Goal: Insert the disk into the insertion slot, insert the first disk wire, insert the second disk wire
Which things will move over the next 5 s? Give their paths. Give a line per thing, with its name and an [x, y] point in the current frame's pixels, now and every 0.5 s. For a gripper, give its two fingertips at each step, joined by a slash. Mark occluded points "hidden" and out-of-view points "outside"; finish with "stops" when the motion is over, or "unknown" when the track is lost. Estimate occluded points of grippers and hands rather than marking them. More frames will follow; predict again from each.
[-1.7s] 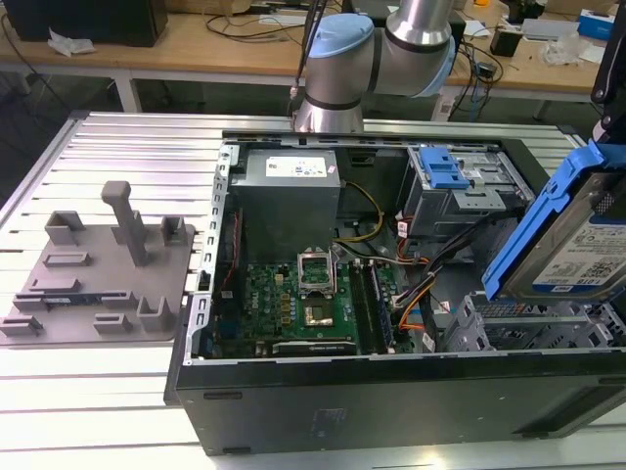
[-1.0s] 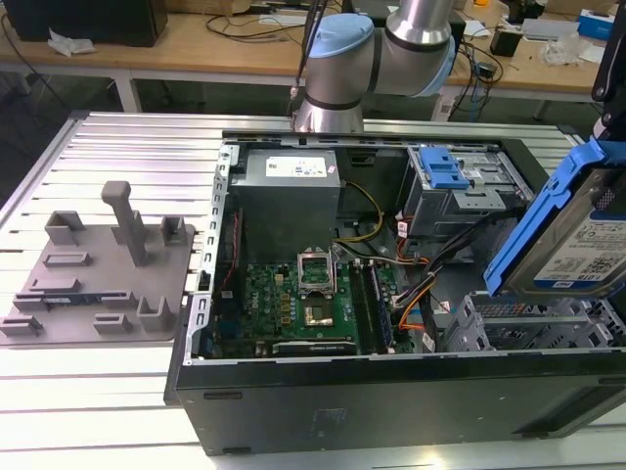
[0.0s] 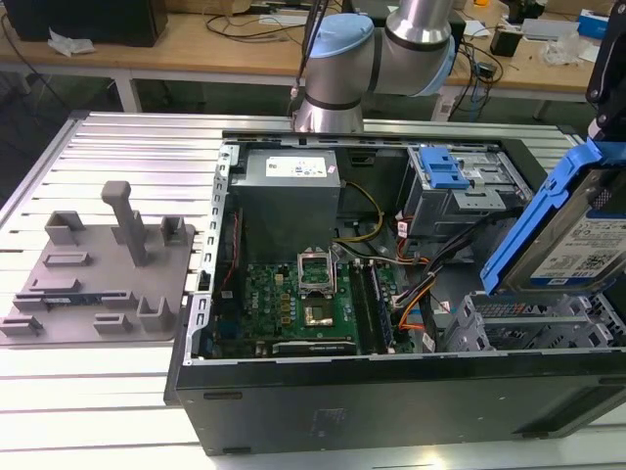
hard disk in blue caddy: [589, 222] [589, 224] [589, 225] [590, 227] [585, 232] [581, 237] [577, 241] [573, 247] [568, 254] [561, 260] [555, 266]
gripper: [585, 177]/[606, 205] [584, 178]/[605, 206] [587, 180]/[608, 208] [586, 182]/[607, 209] [581, 187]/[602, 214] [577, 193]/[597, 220] [574, 198]/[593, 225] [572, 203]/[591, 230] [569, 210]/[587, 237] [564, 217]/[582, 243] [561, 223]/[578, 250]

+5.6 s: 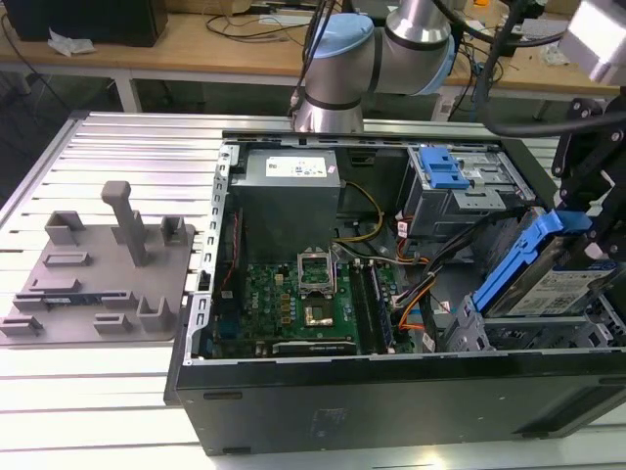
hard disk in blue caddy: [548, 274] [539, 286] [531, 298] [521, 313] [511, 331] stops
gripper: [554, 235]/[570, 262] [548, 245]/[563, 272] [544, 252]/[559, 278] [542, 248]/[561, 282] [542, 248]/[561, 282] [542, 248]/[561, 282] [542, 248]/[562, 282] [542, 249]/[563, 280] [549, 257]/[571, 287] [532, 247]/[550, 275] [515, 218]/[532, 241]

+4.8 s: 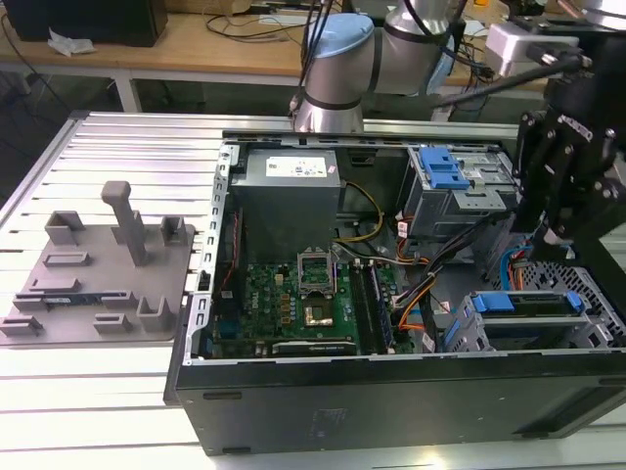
gripper: [522, 231]/[539, 256] [513, 211]/[529, 231] [542, 211]/[561, 230] [564, 218]/[587, 235] [569, 225]/[592, 241] [563, 228]/[584, 244] [560, 222]/[580, 236] [545, 225]/[563, 237] [542, 231]/[561, 243] stops

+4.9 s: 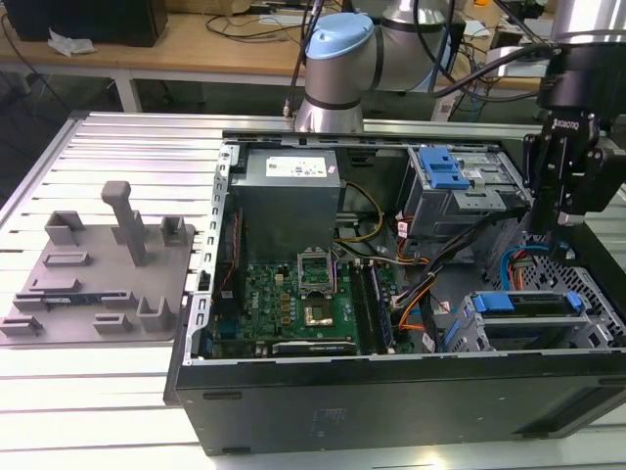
gripper: [541, 232]/[559, 244] [538, 234]/[555, 246] [538, 236]/[555, 247] [536, 238]/[553, 249] [538, 237]/[550, 245] [533, 238]/[546, 246] [532, 240]/[545, 248] [532, 241]/[544, 249] [536, 245]/[540, 247] [541, 249]/[545, 251] [541, 252]/[544, 255]

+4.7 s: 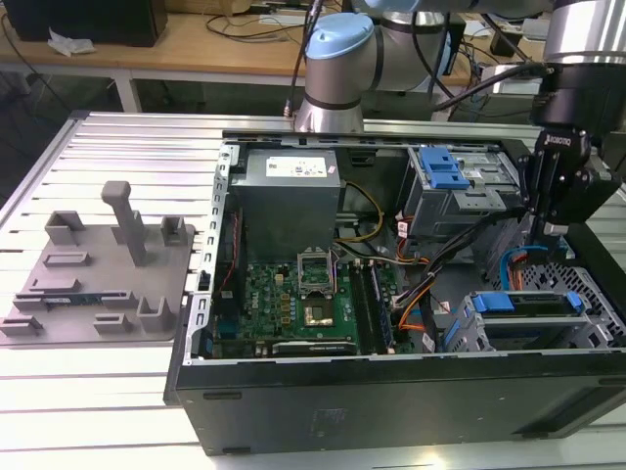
red-orange power cable with black connector: [523, 262] [524, 263] [526, 265] [528, 267] [530, 271] [531, 274] [531, 275] [532, 276] stops
gripper: [542, 251]/[545, 253] [542, 252]/[545, 255] [549, 254]/[553, 257] [554, 258]/[557, 261] [558, 266]/[561, 270] [556, 272]/[559, 276] [555, 273]/[558, 278] [558, 278]/[561, 283] stops

